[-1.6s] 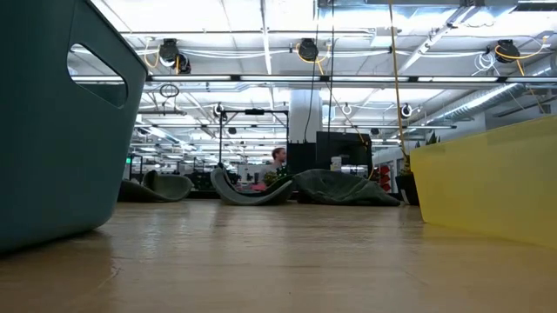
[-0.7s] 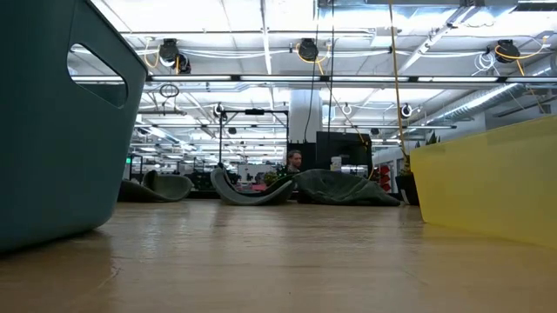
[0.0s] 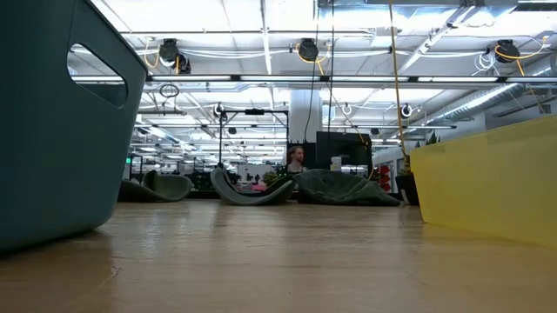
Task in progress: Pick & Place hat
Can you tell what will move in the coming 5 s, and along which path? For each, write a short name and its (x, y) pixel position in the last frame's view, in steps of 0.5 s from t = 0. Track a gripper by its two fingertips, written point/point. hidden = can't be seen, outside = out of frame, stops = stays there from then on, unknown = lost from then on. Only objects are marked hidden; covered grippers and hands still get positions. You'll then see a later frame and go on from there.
dark grey cap: hidden hidden hidden hidden hidden (154, 1) (134, 6) (129, 9) (119, 6) (98, 15) (90, 58)

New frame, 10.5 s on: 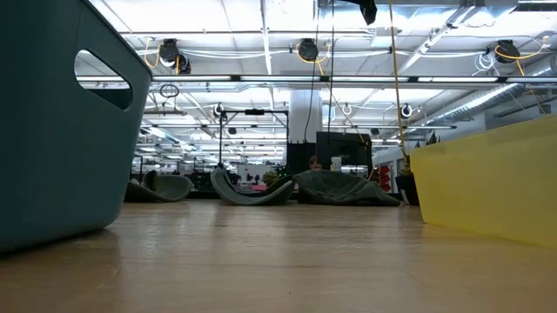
left gripper: outside outside outside outside outside outside outside (188, 23)/(200, 16) (180, 53)/(186, 50) (167, 84)/(171, 83) (159, 111)/(164, 108)

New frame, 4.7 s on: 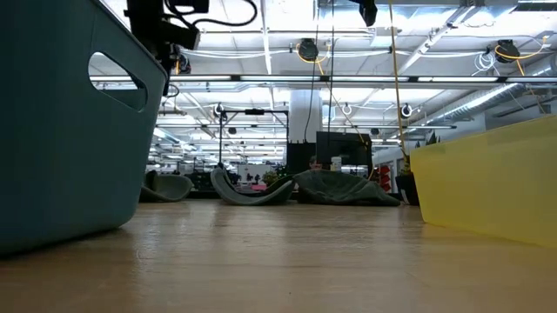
olive green cap: (150, 187) (150, 187) (150, 187) (150, 187) (150, 187) (150, 187) (150, 186) (154, 167) (169, 137) (197, 98) (230, 37)
left gripper: (162, 96)/(166, 95) (157, 120)/(163, 116) (144, 143)/(143, 140) (136, 165)/(127, 163) (131, 184)/(119, 183) (133, 189)/(125, 189) (134, 191)/(131, 191) (142, 155)/(139, 155) (159, 114)/(157, 114) (184, 71)/(185, 71) (221, 10)/(224, 10)

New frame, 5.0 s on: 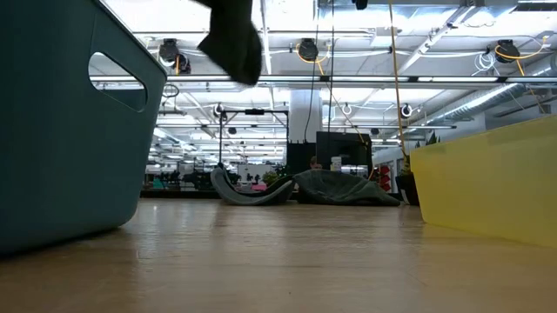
olive green cap: (230, 37) (280, 0) hidden hidden hidden hidden hidden hidden hidden hidden hidden

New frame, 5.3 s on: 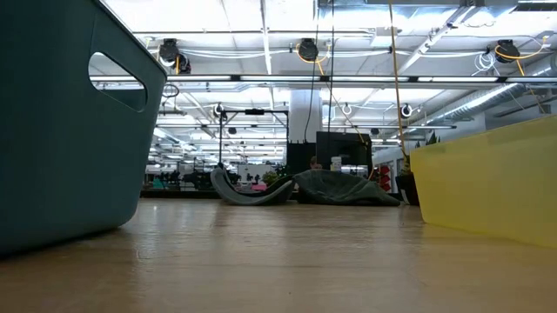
olive green cap: hidden (346, 0) (368, 1) (392, 4) (420, 9) (504, 54) (555, 72) (542, 85) (546, 126) (552, 166) (547, 187)

